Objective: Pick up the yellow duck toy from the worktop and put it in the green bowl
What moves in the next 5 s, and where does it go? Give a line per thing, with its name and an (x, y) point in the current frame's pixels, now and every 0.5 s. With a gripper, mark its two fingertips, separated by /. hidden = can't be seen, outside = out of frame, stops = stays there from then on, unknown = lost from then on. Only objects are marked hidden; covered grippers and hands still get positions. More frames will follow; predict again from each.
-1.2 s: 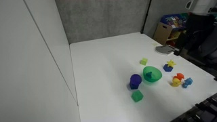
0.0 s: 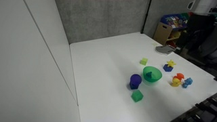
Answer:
yellow duck toy: (176, 82) (176, 82) (176, 82) (176, 82) (176, 82) (176, 82) (176, 82) (176, 82) (176, 82) (173, 78) (169, 71)
gripper: (188, 50)/(178, 54) (190, 52)/(181, 55) (195, 64)/(185, 68) (192, 70)/(185, 75) (192, 71)/(185, 77) (189, 72)/(181, 77) (184, 75)/(177, 80) (180, 77)/(174, 82) (177, 81)/(172, 84) (174, 76)/(171, 78) (171, 68)/(168, 69)

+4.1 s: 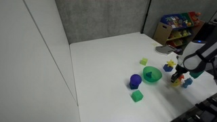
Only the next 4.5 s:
yellow duck toy: (176, 82) (172, 76) (168, 69) (162, 66) (154, 69) (150, 71) stops
gripper: (176, 80)/(172, 83) (173, 75)/(170, 76) (170, 65)/(167, 67) (162, 63)/(159, 64) (154, 64)/(150, 66) (155, 60)/(148, 63) (164, 55)/(156, 57) (179, 48)/(170, 49) (202, 38)/(192, 41) (215, 31)/(203, 35)

